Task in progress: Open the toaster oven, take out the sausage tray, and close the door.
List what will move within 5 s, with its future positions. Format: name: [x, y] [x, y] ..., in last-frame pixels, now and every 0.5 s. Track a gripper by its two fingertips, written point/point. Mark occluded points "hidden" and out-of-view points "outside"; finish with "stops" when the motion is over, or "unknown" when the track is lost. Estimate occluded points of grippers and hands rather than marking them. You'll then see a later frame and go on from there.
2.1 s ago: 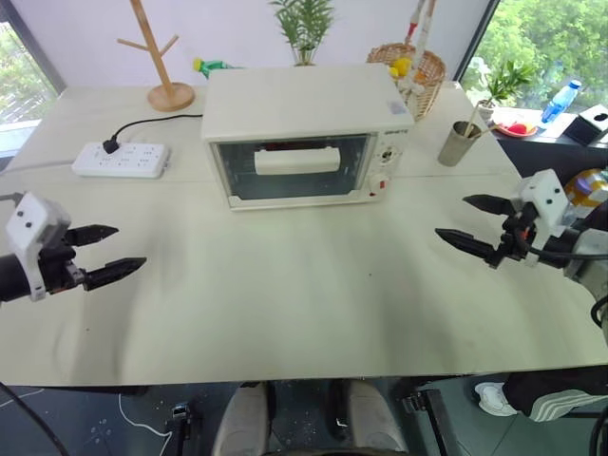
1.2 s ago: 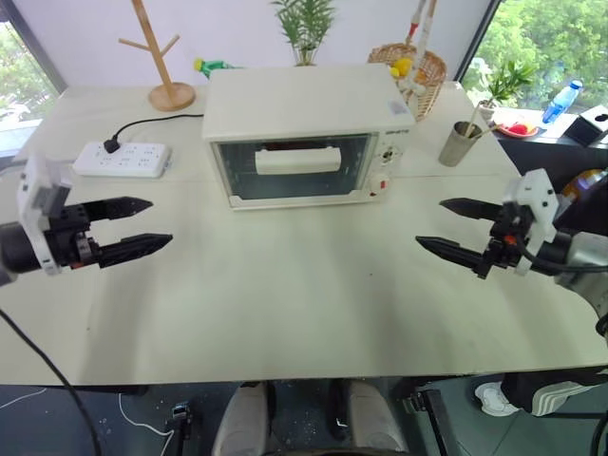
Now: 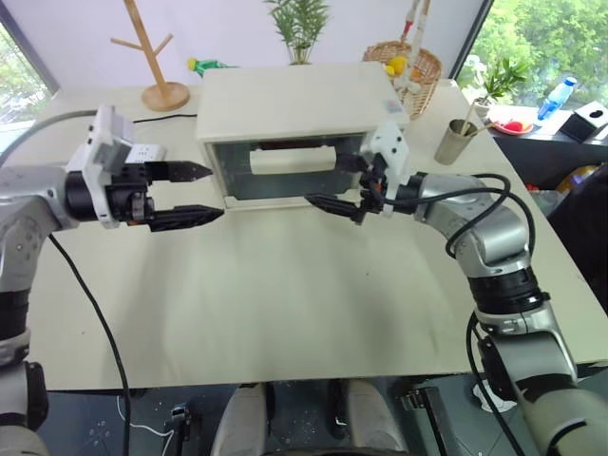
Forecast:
glass oven door with white handle: [288, 172] [283, 186] [284, 199] [286, 200] [286, 210] [289, 230] [290, 240] stops
left gripper: [213, 172]/[225, 211] [220, 142]/[233, 180] [237, 158]/[243, 168] [245, 180]/[254, 185] [250, 203]/[257, 207] [257, 228]/[262, 237] [253, 230]/[262, 247] [215, 198]/[238, 227] [216, 194]/[240, 224] [217, 191]/[242, 220] [218, 187]/[244, 216]
right gripper: [329, 160]/[304, 197] [321, 183]/[297, 222] [324, 204]/[297, 241] [328, 209]/[302, 243] [369, 223]/[343, 259] [378, 210]/[351, 247] [375, 192]/[347, 229] [335, 166]/[311, 209] [322, 164]/[307, 198] [310, 161]/[303, 187] [299, 159]/[299, 177]

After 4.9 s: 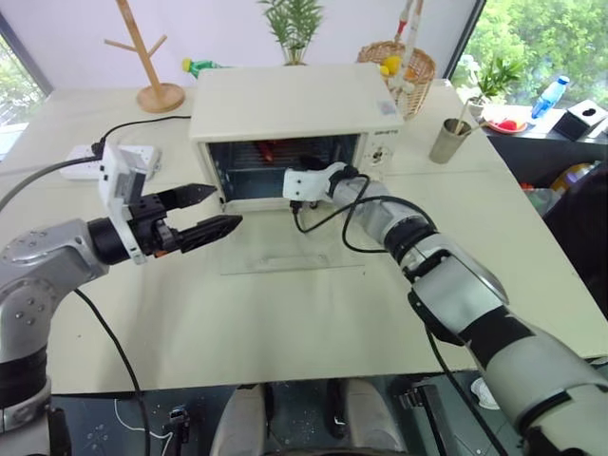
ridged metal tray: [283, 150] [283, 150] [283, 157] [284, 174] [294, 195] [305, 214] [313, 231] [310, 240] [297, 239] [288, 240] [281, 242]
red sausage: [262, 148] [262, 148] [260, 156] [262, 174] [272, 194] [282, 214] [288, 234] [280, 248] [272, 243] [264, 248] [260, 254]
red sausage: [286, 139] [286, 139] [285, 145] [290, 161] [298, 179] [307, 196] [313, 210] [307, 217] [295, 214] [292, 219] [299, 231]
left gripper: [218, 188]/[243, 218] [221, 180]/[246, 209] [227, 167]/[247, 195] [228, 168]/[246, 196] [230, 170]/[247, 198] [232, 172]/[246, 201] [227, 195]/[237, 220] [213, 262]/[218, 271] [241, 269]/[250, 271] [258, 265]/[269, 263] [256, 268]/[263, 266]
right gripper: [299, 159]/[299, 178] [298, 159]/[299, 172] [298, 167]/[300, 172] [302, 187]/[304, 192] [314, 208]/[316, 213] [328, 224]/[331, 229] [338, 239]/[340, 244] [335, 244]/[337, 249] [325, 241]/[328, 246] [323, 239]/[326, 248] [329, 237]/[330, 257]

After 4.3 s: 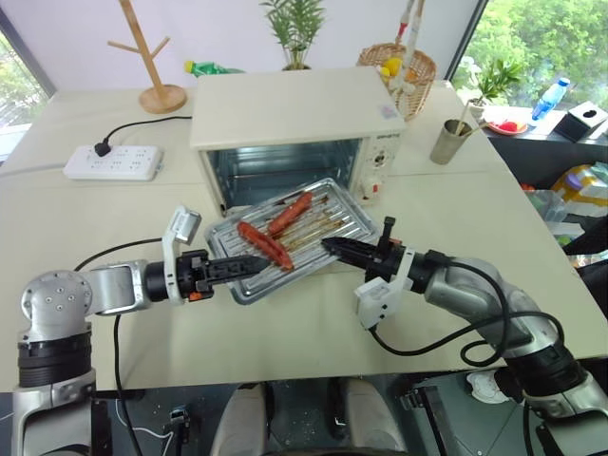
glass oven door with white handle: [291, 246] [292, 246] [294, 245] [295, 245] [295, 245] [295, 245] [291, 241] [292, 190] [295, 176] stops
ridged metal tray: [291, 239] [284, 241] [277, 243] [266, 249] [207, 265] [149, 281] [112, 280] [133, 289] [219, 274] [274, 275] [299, 278]
red sausage: [265, 245] [261, 252] [258, 258] [250, 267] [198, 290] [147, 313] [113, 312] [128, 316] [202, 294] [257, 283] [301, 273]
red sausage: [290, 214] [296, 226] [303, 238] [302, 251] [255, 259] [207, 267] [173, 264] [191, 277] [265, 280] [314, 289] [336, 292]
left gripper: [259, 263]/[271, 262] [257, 267]/[265, 265] [254, 270]/[260, 268] [247, 277]/[251, 275] [199, 301]/[202, 297] [151, 325]/[154, 320] [120, 323]/[122, 319] [131, 328]/[133, 323] [198, 305]/[202, 302] [244, 289]/[248, 287] [267, 276]/[271, 274]
right gripper: [321, 240]/[324, 245] [327, 238]/[328, 254] [333, 235]/[333, 262] [346, 234]/[344, 270] [359, 235]/[356, 258] [372, 237]/[369, 246] [355, 241]/[352, 247] [359, 201]/[352, 215] [382, 259]/[375, 306] [397, 276]/[383, 327] [406, 275]/[385, 322]

